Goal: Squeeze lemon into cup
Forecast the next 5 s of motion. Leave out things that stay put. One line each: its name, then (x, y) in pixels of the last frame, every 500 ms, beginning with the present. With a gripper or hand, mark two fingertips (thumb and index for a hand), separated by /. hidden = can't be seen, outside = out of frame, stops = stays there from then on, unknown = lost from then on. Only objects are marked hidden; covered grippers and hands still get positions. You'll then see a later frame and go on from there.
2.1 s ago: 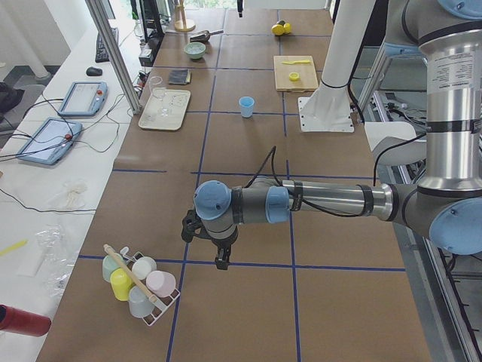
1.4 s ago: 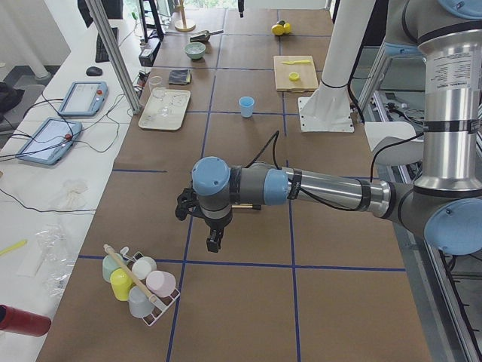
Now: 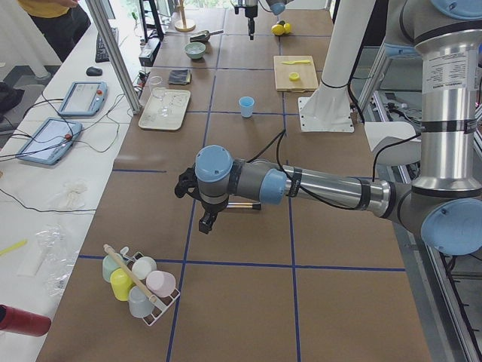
yellow lemon slice: (294, 75) (294, 75) (294, 75) (294, 75) (294, 75) (294, 75) (294, 75) (294, 75) (293, 75) (291, 72) (284, 72)
robot's right gripper: (251, 40)/(250, 36) (268, 57)/(267, 52) (288, 75)/(287, 69) (294, 79)/(294, 71) (294, 79)/(294, 72) (294, 80)/(294, 73) (294, 80)/(293, 74) (293, 80)/(293, 74) (292, 79)/(292, 74) (290, 77)/(290, 72) (287, 74)/(287, 70)

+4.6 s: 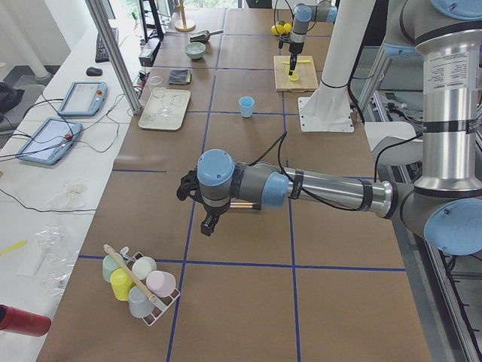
yellow lemon slice: (291, 72) (282, 72) (272, 75) (258, 82) (253, 88) (249, 93) hidden hidden hidden hidden hidden
robot's left gripper: (211, 230)/(224, 207) (211, 230)/(224, 206) (211, 230)/(224, 207) (211, 231)/(224, 207) (211, 230)/(224, 207) (211, 230)/(224, 206) (211, 230)/(224, 206) (211, 230)/(224, 206) (211, 230)/(221, 206) (215, 218)/(219, 196) (217, 212)/(220, 194)
robot's right gripper: (290, 76)/(290, 71) (286, 75)/(286, 71) (272, 80)/(274, 76) (255, 87)/(257, 84) (244, 97)/(247, 93) (243, 101)/(246, 96) (244, 102)/(248, 97) (245, 102)/(249, 97) (245, 100)/(250, 93) (242, 73)/(244, 67) (240, 54)/(240, 47)

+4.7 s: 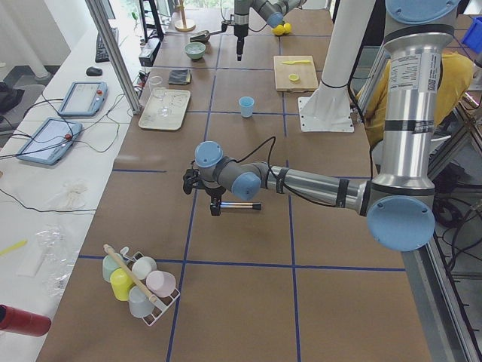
steel muddler with black tip: (236, 205) (236, 205) (236, 205) (236, 205) (236, 205) (235, 200) (230, 162) (226, 125) (227, 103) (230, 83) (235, 78)
robot's left gripper: (217, 214)/(220, 193) (218, 213)/(220, 196) (221, 214)/(223, 199) (222, 214)/(224, 201) (223, 213)/(224, 202) (222, 204)/(223, 199) (216, 160)/(218, 155) (213, 119)/(216, 114) (216, 86)/(219, 83) (222, 74)/(225, 70) (226, 68)/(230, 65)
robot's right gripper: (239, 63)/(241, 56) (241, 52)/(241, 45) stops

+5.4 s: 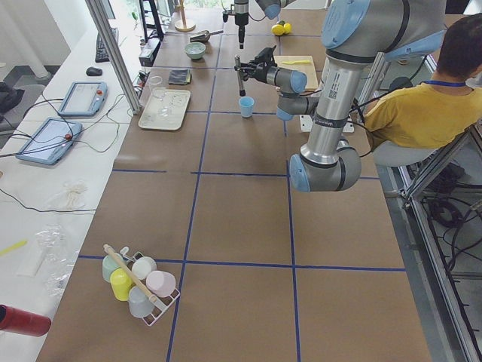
steel muddler with black tip: (240, 76) (241, 80) (242, 84) (243, 88) (244, 92) (245, 93) (245, 90) (245, 84) (234, 78) (223, 77) (212, 106)
hand on the right: outside outside outside outside outside (386, 71)/(387, 64) (384, 81)/(385, 75) (382, 97)/(382, 92) stops
robot's left gripper: (234, 68)/(238, 65) (236, 69)/(240, 66) (236, 74)/(239, 72) (239, 81)/(243, 78) (240, 84)/(243, 82) (240, 86)/(243, 84) (241, 86)/(244, 84) (241, 76)/(245, 74) (234, 54)/(238, 52) (218, 65)/(222, 63) (207, 94)/(210, 93)

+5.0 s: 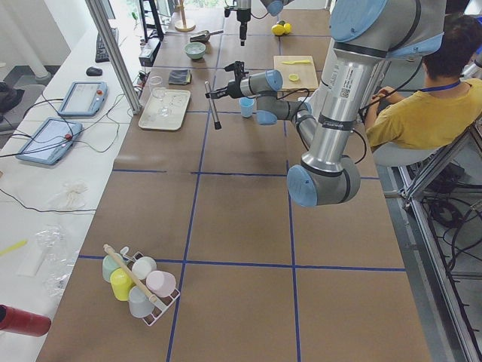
steel muddler with black tip: (212, 106) (204, 131) (204, 158) (223, 189) (232, 206) (233, 212) (232, 210) (231, 207) (233, 206) stops
robot's left gripper: (207, 94)/(210, 93) (192, 123)/(196, 121) (193, 157)/(197, 154) (212, 196)/(214, 191) (219, 212)/(220, 206) (220, 217)/(221, 212) (219, 215)/(220, 210) (218, 210)/(219, 205) (222, 209)/(223, 203) stops

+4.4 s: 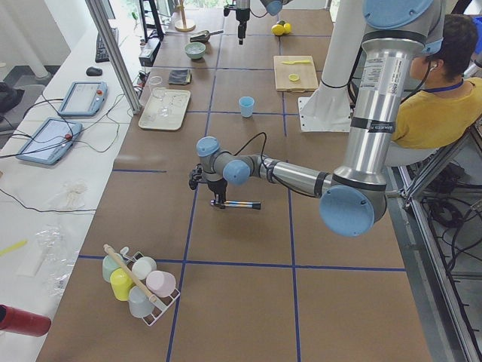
robot's left gripper: (223, 208)/(224, 203) (223, 209)/(224, 202) (220, 204)/(224, 188) (212, 197)/(218, 178) (210, 233)/(222, 211) (218, 256)/(227, 231) (221, 256)/(227, 230) (226, 250)/(231, 224) (218, 241)/(224, 216) stops
robot's right gripper: (241, 46)/(243, 39) (241, 45)/(243, 39) (241, 45)/(243, 39) (237, 36)/(239, 30) (236, 22)/(236, 16) (241, 13)/(240, 8) (245, 9)/(245, 2) (246, 8)/(245, 2) (244, 9)/(244, 3) stops

